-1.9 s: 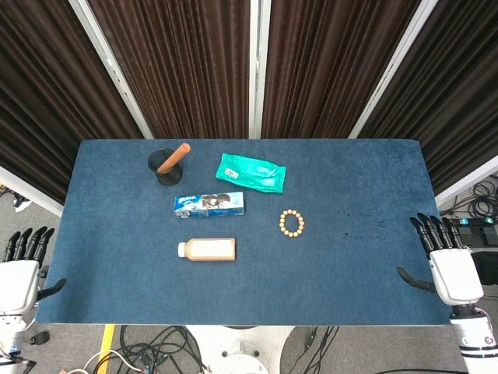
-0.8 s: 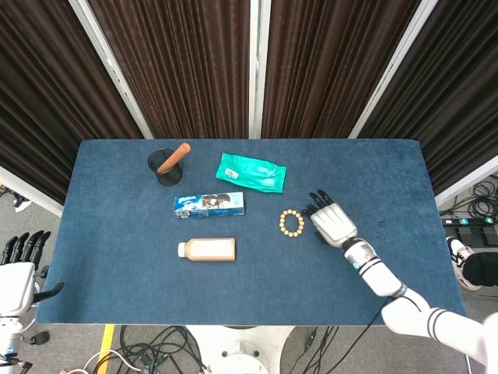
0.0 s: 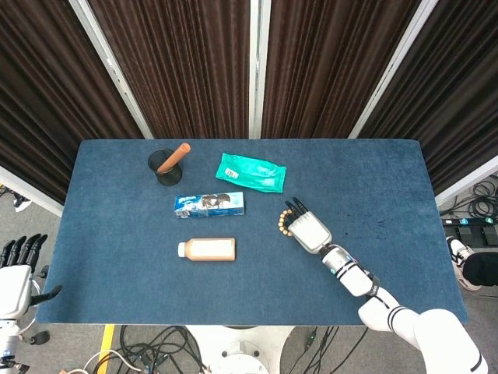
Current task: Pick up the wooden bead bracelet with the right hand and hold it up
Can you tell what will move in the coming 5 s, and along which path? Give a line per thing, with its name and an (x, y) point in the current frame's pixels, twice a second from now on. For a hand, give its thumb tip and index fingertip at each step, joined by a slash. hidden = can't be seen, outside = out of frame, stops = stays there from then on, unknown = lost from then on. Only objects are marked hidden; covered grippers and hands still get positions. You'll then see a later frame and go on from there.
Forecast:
wooden bead bracelet: (290, 223) (292, 224) (295, 229) (317, 219) (324, 221) (314, 223) (290, 223) (279, 224) (284, 227) (293, 228) (298, 229)
left robot hand: (61, 286)/(47, 235) (61, 287)/(47, 236) (65, 285)/(52, 233) (71, 283)/(61, 231) (73, 284)/(64, 231) stops
right robot hand: (286, 227)/(286, 214) (289, 229)/(289, 216) (296, 230)/(296, 223) (321, 217)/(313, 218) (331, 218)/(309, 220) (316, 219)/(298, 229) (291, 219)/(277, 226) (282, 220)/(267, 228) (284, 216)/(280, 238) (289, 213)/(292, 240) (292, 211)/(300, 241)

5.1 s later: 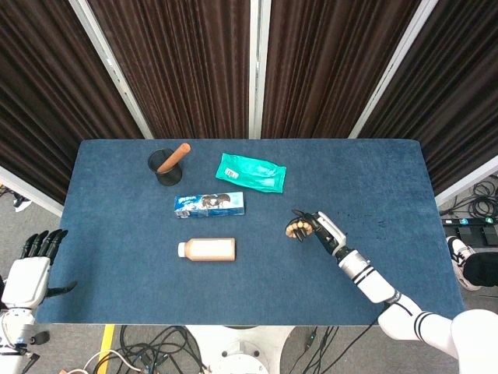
right robot hand: (293, 210)/(301, 241) (293, 211)/(303, 241) (293, 210)/(303, 241) (292, 210)/(299, 240) (290, 212)/(293, 240) (293, 212)/(293, 238) (296, 210)/(302, 239) (299, 207)/(311, 239) (302, 206)/(313, 239) stops

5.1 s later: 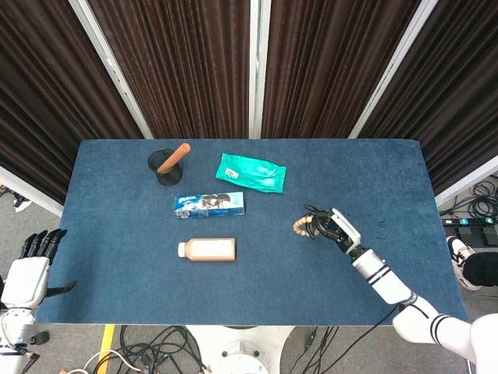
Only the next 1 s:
right robot hand: (304, 205)/(314, 238) (304, 205)/(307, 235) (312, 220)/(309, 230)

